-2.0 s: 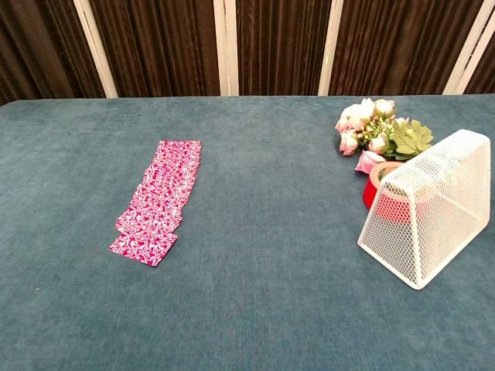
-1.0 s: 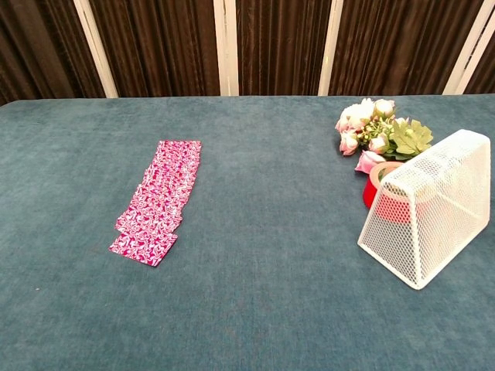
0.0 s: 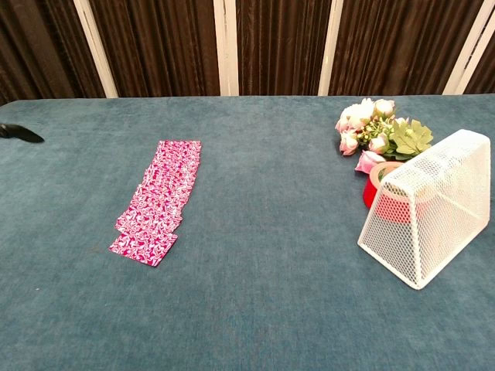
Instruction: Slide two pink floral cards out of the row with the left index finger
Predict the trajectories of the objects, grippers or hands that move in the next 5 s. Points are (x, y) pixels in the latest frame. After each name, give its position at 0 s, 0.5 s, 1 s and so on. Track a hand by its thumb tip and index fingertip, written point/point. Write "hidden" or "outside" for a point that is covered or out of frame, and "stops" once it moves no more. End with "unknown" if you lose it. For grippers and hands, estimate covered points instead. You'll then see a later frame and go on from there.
pink floral card: (144, 243) (144, 243) (144, 243) (144, 243) (146, 244) (138, 253) (121, 269) (104, 292) (94, 306) stops
white and black robot hand: (0, 158)/(43, 141) (15, 230)/(80, 207) (50, 251)/(109, 230) (79, 262)/(135, 242) (95, 267)/(149, 245) (85, 279)/(142, 255) (63, 296)/(127, 271) (38, 321)/(111, 294) (24, 320)/(105, 293) (22, 246)/(97, 221) (39, 200)/(100, 177)

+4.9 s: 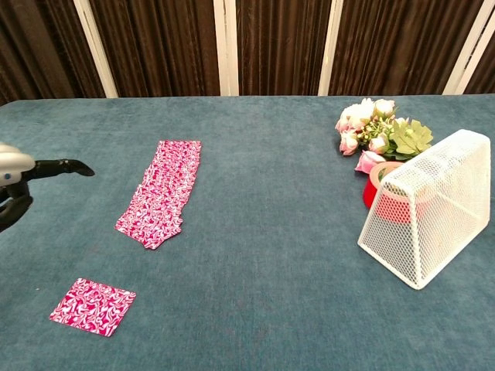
pink floral card: (148, 224) (148, 224) (148, 224) (148, 224) (148, 225) (134, 227) (125, 228) (125, 228) (123, 228) (111, 228) (89, 230)
white and black robot hand: (30, 199)/(94, 174) (73, 206)/(125, 188) (97, 226)/(144, 208) (101, 234)/(147, 217) (104, 243)/(152, 223) (70, 245)/(120, 224) (53, 243)/(103, 224) (73, 240)/(124, 223) (87, 246)/(136, 228) (68, 247)/(118, 226) (39, 249)/(92, 228)

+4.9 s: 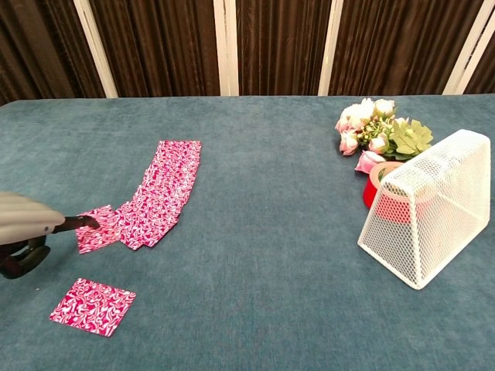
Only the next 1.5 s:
pink floral card: (97, 230) (56, 231) (41, 234) (41, 234)
white and black robot hand: (48, 249)/(100, 227) (4, 250)/(59, 229) (0, 255)/(12, 234) (0, 218)/(32, 196)

